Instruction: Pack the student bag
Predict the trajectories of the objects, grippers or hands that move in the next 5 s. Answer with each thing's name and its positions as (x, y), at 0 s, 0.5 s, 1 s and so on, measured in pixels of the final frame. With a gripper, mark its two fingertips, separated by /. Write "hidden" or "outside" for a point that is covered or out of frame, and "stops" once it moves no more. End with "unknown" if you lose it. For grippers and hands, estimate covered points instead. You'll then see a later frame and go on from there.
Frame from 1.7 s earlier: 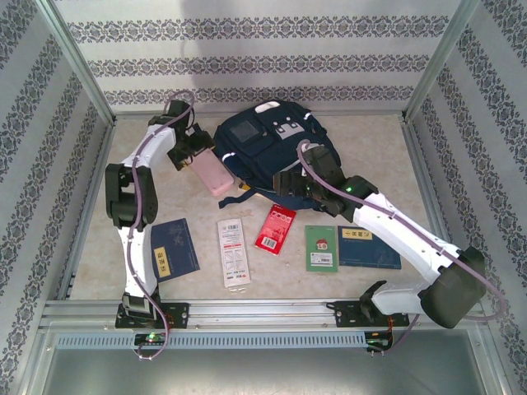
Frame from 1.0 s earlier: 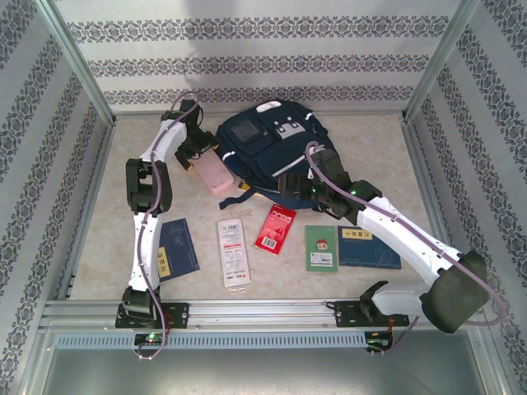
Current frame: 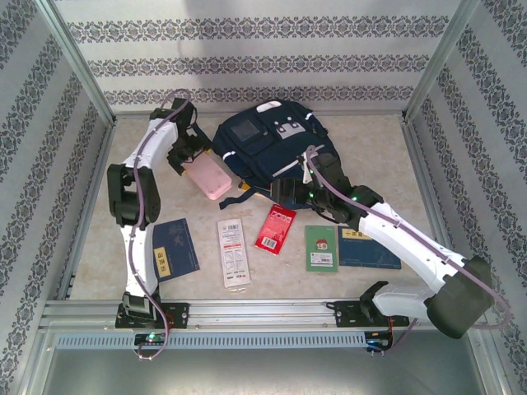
pink pencil case: (207, 174) (215, 175) (224, 176) (231, 173) (239, 171) (302, 157) (353, 164) (353, 168) (348, 172) (343, 173) (340, 171)
robot's left gripper: (187, 171)/(205, 156) (192, 176)/(207, 155) (206, 177)/(219, 154) (211, 181)/(225, 158) (209, 177)/(225, 153) (212, 141)/(238, 131) (276, 146)/(292, 146) (295, 155)/(310, 157) (302, 160)/(311, 161) (303, 166)/(308, 167) (302, 159)/(303, 159)
robot's right gripper: (276, 187)/(302, 186) (247, 184)/(266, 191) (231, 183)/(247, 192) (234, 181)/(243, 186) (237, 179)/(242, 182) (307, 164)/(311, 169) (356, 170)/(360, 177) (358, 173)/(362, 180) (352, 177)/(356, 184) stops

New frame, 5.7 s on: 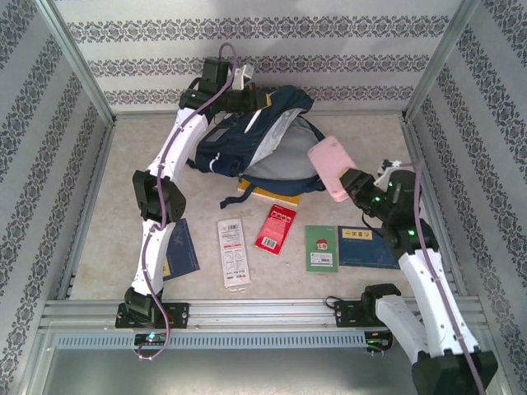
navy blue backpack: (260, 145) (262, 148) (266, 146) (256, 141) (239, 138) (218, 137) (213, 149) stops
pink pencil case: (335, 169) (291, 160) (258, 156) (239, 155) (224, 153) (206, 151) hidden hidden hidden hidden hidden
robot's left gripper: (269, 103)/(269, 102) (270, 105)/(270, 105) (270, 99)/(271, 99) (254, 94)/(254, 94) (230, 91)/(230, 91) (206, 91)/(206, 91) (212, 107)/(219, 101) (236, 157)/(243, 153) (251, 198)/(258, 195) (261, 214)/(270, 211) (269, 218)/(275, 215)
robot's right gripper: (341, 174)/(345, 180) (297, 161)/(301, 166) (255, 153)/(260, 158) (229, 142)/(248, 156) (246, 136)/(266, 145) (267, 153)/(289, 156) (289, 179)/(310, 187) (293, 188)/(309, 200) (288, 197)/(304, 208) (281, 211)/(295, 221) (282, 214)/(289, 220)

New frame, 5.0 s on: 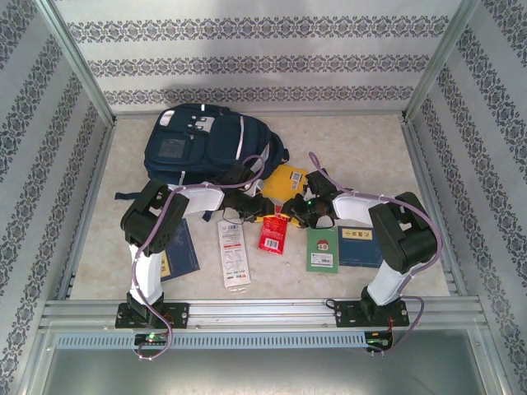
navy blue backpack: (213, 148) (213, 148) (213, 148) (213, 148) (213, 148) (213, 148) (213, 148) (213, 148) (213, 148) (216, 148) (229, 149)
red stationery pack: (274, 229) (277, 206) (279, 186) (274, 175) (272, 167) (292, 168) (330, 178) (327, 186) (325, 188) (320, 185) (300, 173)
yellow book: (273, 182) (274, 182) (275, 182) (274, 182) (273, 182) (273, 182) (273, 182) (273, 182) (273, 182) (275, 184) (282, 193)
robot's left gripper: (269, 218)/(275, 215) (275, 207)/(276, 207) (267, 172)/(268, 171) (258, 157)/(258, 157) (257, 160)/(258, 160) (253, 169)/(264, 159) (234, 145)/(248, 141) (237, 133)/(248, 129) (245, 139)/(251, 136) (246, 141)/(246, 141) (233, 118)/(234, 118)
robot's right gripper: (282, 214)/(289, 220) (286, 198)/(298, 208) (292, 184)/(304, 197) (284, 177)/(287, 187) (282, 174)/(283, 178) (309, 172)/(309, 173) (340, 186)/(341, 187) (337, 190)/(337, 191) (333, 192)/(334, 193) (333, 191)/(334, 192) (319, 181)/(319, 182)

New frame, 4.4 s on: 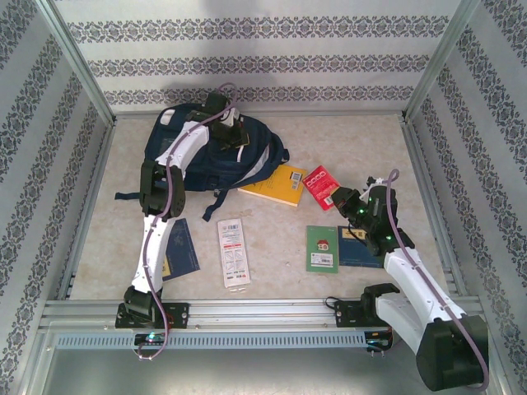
navy blue backpack: (213, 148) (227, 149) (238, 153) (244, 159) (241, 160) (231, 160) (225, 159) stops
red stationery pack: (324, 188) (304, 176) (280, 168) (262, 167) hidden hidden hidden hidden hidden hidden hidden
yellow book: (273, 182) (281, 191) (285, 197) stops
robot's left gripper: (246, 143)/(247, 143) (237, 123)/(237, 123) (237, 116)/(237, 116) (244, 120)/(244, 120) (239, 117)/(239, 117) (229, 111)/(229, 111) (223, 129)/(234, 124) (214, 216)/(218, 213) (219, 233)/(220, 232) stops
robot's right gripper: (333, 191)/(334, 192) (325, 186)/(326, 187) (291, 164)/(292, 165) (253, 159)/(254, 160) (231, 142)/(245, 155) (267, 143)/(287, 152) (272, 192)/(291, 194) (244, 226)/(260, 230) (236, 227)/(249, 233) (232, 228)/(244, 235) (232, 237)/(234, 238)

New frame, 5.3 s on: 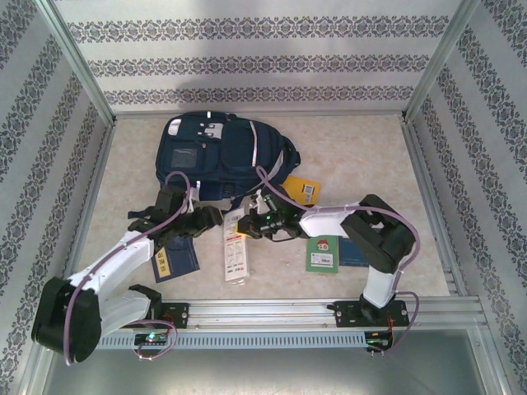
long white stationery pack: (236, 245) (241, 233) (245, 223) (244, 212) (233, 179) (234, 175) (245, 179) (286, 189) (333, 203) (337, 207) (337, 208)
robot's left gripper: (213, 224)/(222, 218) (225, 210)/(235, 204) (242, 203)/(244, 202) (241, 194)/(242, 194) (221, 162)/(221, 161) (222, 160)/(222, 159) (225, 163)/(226, 161) (222, 166)/(236, 156) (243, 142)/(256, 136) (255, 141)/(264, 137) (256, 147)/(264, 144)
robot's right gripper: (236, 231)/(237, 231) (244, 207)/(245, 207) (245, 210)/(246, 210) (256, 204)/(265, 207) (268, 195)/(274, 202) (259, 191)/(261, 199) (256, 186)/(257, 188) (304, 180)/(306, 182) (345, 189)/(347, 191) stops

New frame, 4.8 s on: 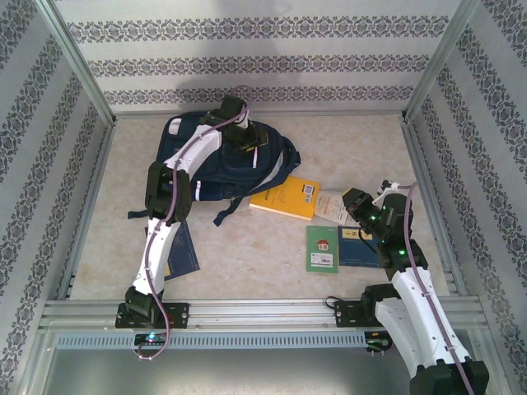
navy blue backpack: (224, 156) (224, 156) (224, 156) (228, 159) (237, 165) (247, 171) (251, 172) (246, 165) (241, 158) (231, 157) (231, 160)
long white stationery pack: (337, 208) (337, 211) (337, 219) (327, 217) (308, 204) (288, 191) (277, 184) hidden hidden hidden hidden
yellow book: (285, 197) (284, 196) (282, 195) (282, 195) (285, 199) (288, 203) stops
robot's left gripper: (255, 146)/(264, 142) (259, 148)/(260, 148) (260, 147)/(260, 147) (259, 142)/(259, 142) (248, 123)/(249, 122) (254, 134)/(255, 134) (256, 136)/(256, 136) (255, 134)/(255, 134) (243, 123)/(243, 123) (242, 124)/(247, 123) (234, 154)/(246, 150)
robot's right gripper: (345, 191)/(346, 194) (343, 196)/(345, 199) (347, 214)/(350, 220) (347, 217)/(347, 219) (344, 196)/(346, 197) (307, 186)/(308, 187) (278, 172)/(279, 173) (250, 147)/(261, 158) (266, 151)/(286, 158) (301, 202)/(324, 207) (316, 244)/(341, 254)

